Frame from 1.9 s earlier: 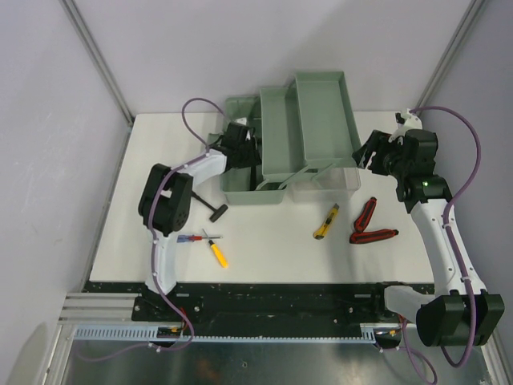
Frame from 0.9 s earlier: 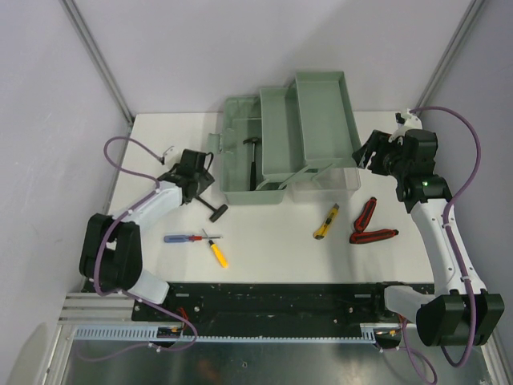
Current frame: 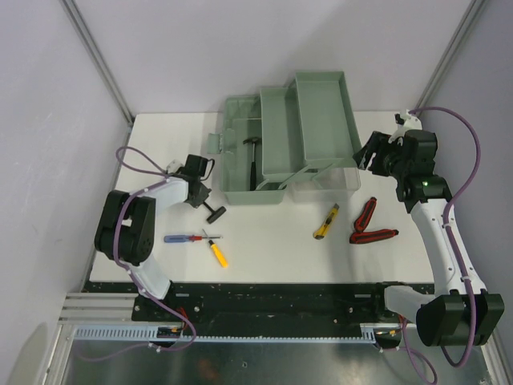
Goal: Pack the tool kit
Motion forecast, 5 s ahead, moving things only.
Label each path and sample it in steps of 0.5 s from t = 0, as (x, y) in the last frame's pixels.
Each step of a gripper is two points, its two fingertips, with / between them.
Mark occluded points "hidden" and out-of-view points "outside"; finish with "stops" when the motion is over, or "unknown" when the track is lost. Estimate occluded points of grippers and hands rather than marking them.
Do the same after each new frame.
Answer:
black mallet: (206, 205) (196, 173) (224, 140) (243, 146) (244, 155) (244, 163) (244, 168) stops
yellow screwdriver: (216, 250) (216, 250) (216, 250) (216, 250) (216, 250) (216, 250) (216, 250) (216, 250) (216, 250) (217, 249) (217, 228)
blue and red screwdriver: (191, 238) (191, 238) (191, 238) (191, 238) (191, 238) (191, 238) (191, 238) (191, 238) (191, 238) (183, 240) (178, 242)
robot's left gripper: (201, 200)/(201, 200) (189, 163)/(189, 163) (223, 129)/(223, 129) (244, 144)/(244, 144) (245, 165)/(246, 165) (239, 161)/(255, 160) (204, 154)/(224, 149) (169, 174)/(194, 163) (144, 182)/(167, 166) (140, 192)/(162, 175) (141, 191)/(164, 175)
robot's right gripper: (356, 155)/(373, 158) (356, 154)/(374, 158) (357, 154)/(374, 158) (358, 155)/(375, 159) (358, 155)/(374, 159) (359, 153)/(375, 157) (343, 153)/(361, 155) (243, 237)/(258, 216) (208, 262)/(219, 243) (211, 252)/(216, 247) (214, 236)/(214, 236)

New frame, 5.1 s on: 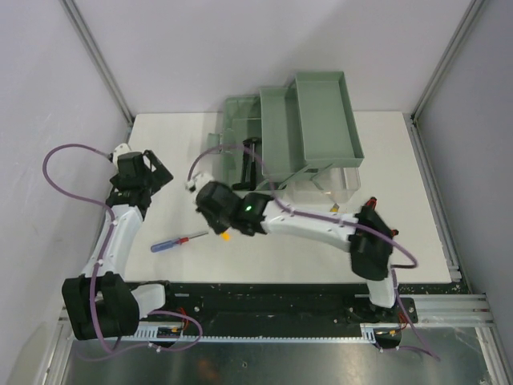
yellow screwdriver: (216, 223) (269, 146) (271, 146) stops
blue and red screwdriver: (177, 242) (177, 242) (177, 242) (177, 242) (177, 242) (177, 242) (174, 224) (219, 156) (279, 110) (289, 138) (295, 145)
robot's left gripper: (141, 190)/(164, 174) (147, 188)/(170, 173) (146, 202)/(169, 187) (147, 227)/(166, 205) (163, 258)/(176, 234) (170, 251)/(177, 236) (172, 229)/(172, 229) (216, 131)/(216, 131) (284, 109)/(284, 109) (292, 137)/(292, 137) (286, 142)/(294, 139)
robot's right gripper: (214, 220)/(214, 220) (269, 136)/(269, 136) (273, 142)/(274, 142) (270, 138)/(282, 138) (277, 130)/(293, 129) (295, 136)/(312, 135) (309, 130)/(326, 131) (342, 129)/(360, 132) (369, 143)/(387, 148) (372, 158)/(389, 165) (374, 184)/(389, 193)

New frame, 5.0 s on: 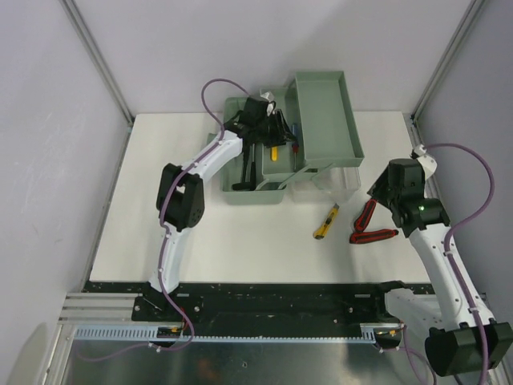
red and black utility knife: (374, 236) (374, 236) (374, 236) (374, 236) (397, 213) (407, 155) (342, 116) (325, 118) (322, 128) stops
red and black utility knife: (366, 214) (366, 214) (366, 214) (366, 214) (376, 203) stops
robot's left gripper: (285, 142)/(294, 139) (276, 125)/(290, 121) (215, 133)/(238, 128) (205, 150)/(227, 144) (196, 147)/(218, 140) (194, 147)/(216, 140) (196, 150)/(218, 143) (198, 154)/(219, 147) (199, 155)/(219, 148) (199, 156)/(219, 149) (202, 162)/(222, 155)
robot's right gripper: (375, 187)/(389, 196) (373, 216)/(383, 228) (372, 227)/(379, 240) (376, 230)/(379, 239) (401, 212)/(405, 218) (421, 143)/(427, 149) (342, 108)/(350, 109) (322, 111)/(329, 112) (318, 124)/(327, 126) (328, 114)/(351, 118) (381, 159)/(399, 170)

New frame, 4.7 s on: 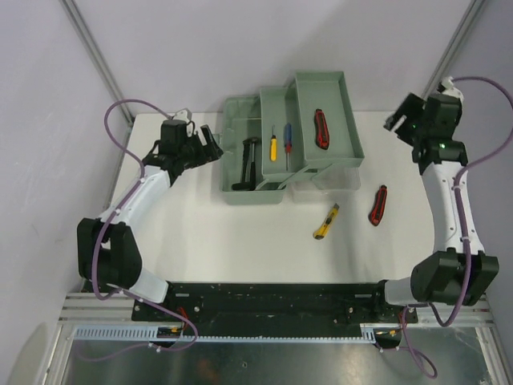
red and black utility knife: (378, 205) (378, 205) (376, 204) (378, 181) (378, 124) (354, 126) (338, 132) stops
robot's left gripper: (200, 159)/(220, 152) (202, 163)/(223, 156) (203, 163)/(223, 156) (203, 163)/(223, 156) (205, 164)/(224, 156) (204, 165)/(224, 157) (204, 166)/(223, 158) (203, 166)/(223, 158) (204, 170)/(223, 162) stops
robot's right gripper: (387, 120)/(407, 132) (376, 186)/(392, 195) (372, 198)/(383, 205) (376, 184)/(385, 188) (383, 109)/(394, 112) (337, 110)/(347, 110) (334, 123)/(343, 123) (327, 127)/(343, 128) (335, 140)/(354, 140) (321, 226)/(338, 227) (315, 226)/(336, 229)

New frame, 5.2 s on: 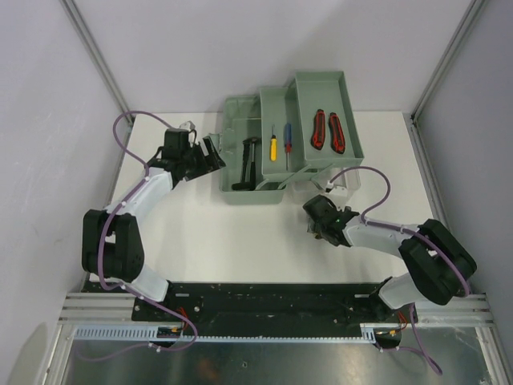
yellow box cutter: (325, 222) (326, 233) (319, 215) (308, 161) (317, 118) (307, 125) (306, 127) (306, 128) (306, 128) (306, 128) (297, 124)
robot's left gripper: (204, 172)/(223, 164) (204, 172)/(223, 164) (200, 171)/(220, 163) (197, 168)/(217, 159) (195, 165)/(216, 157) (195, 165)/(216, 157) (195, 165)/(215, 157) (195, 169)/(215, 160) (204, 176)/(223, 167) (210, 176)/(227, 168) (220, 174)/(231, 169)
robot's right gripper: (316, 224)/(335, 228) (326, 236)/(332, 237) (319, 223)/(325, 223) (311, 163)/(317, 163) (317, 123)/(322, 123) (308, 127)/(313, 128) (305, 119)/(319, 121) (365, 111)/(379, 118) (352, 149)/(363, 153) (351, 161)/(353, 162) (355, 153)/(355, 154)

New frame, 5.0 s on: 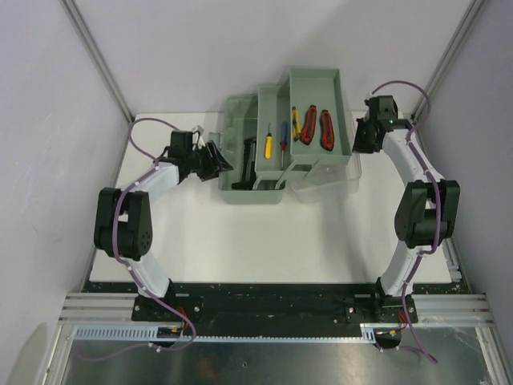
green toolbox with clear lid: (289, 140) (288, 135) (282, 132) (276, 131) (268, 132) (262, 136) (254, 140) (254, 140) (256, 142) (269, 159) (273, 164)
yellow screwdriver: (269, 143) (262, 140) (256, 141) (252, 142) hidden hidden hidden hidden hidden hidden hidden
red and black utility knife: (309, 124) (290, 119) (279, 120) (270, 123) hidden (249, 137) hidden (246, 140) (248, 142) (262, 159) (266, 164)
red and black utility knife: (327, 130) (310, 123) hidden hidden (273, 134) (266, 139) hidden (265, 142) (267, 144) (281, 160) (285, 165)
yellow box cutter: (296, 124) (277, 119) (266, 120) (258, 122) hidden (236, 136) hidden (236, 138) (238, 140) (251, 158) (255, 163)
robot's left gripper: (221, 174)/(231, 168) (224, 174)/(234, 169) (208, 159)/(220, 152) (206, 187)/(218, 177) (210, 195)/(221, 184) (205, 195)/(216, 183) (201, 195)/(213, 181) (183, 175)/(198, 158) (179, 155)/(195, 140) (184, 157)/(200, 142) (214, 181)/(224, 171)
robot's right gripper: (356, 149)/(356, 149) (350, 121)/(350, 121) (335, 109)/(335, 109) (301, 105)/(302, 104) (260, 120)/(265, 115) (228, 143)/(237, 134) (229, 122)/(250, 111) (266, 126)/(289, 122) (273, 121)/(283, 121) (287, 141)/(298, 139) (290, 146)/(301, 144)

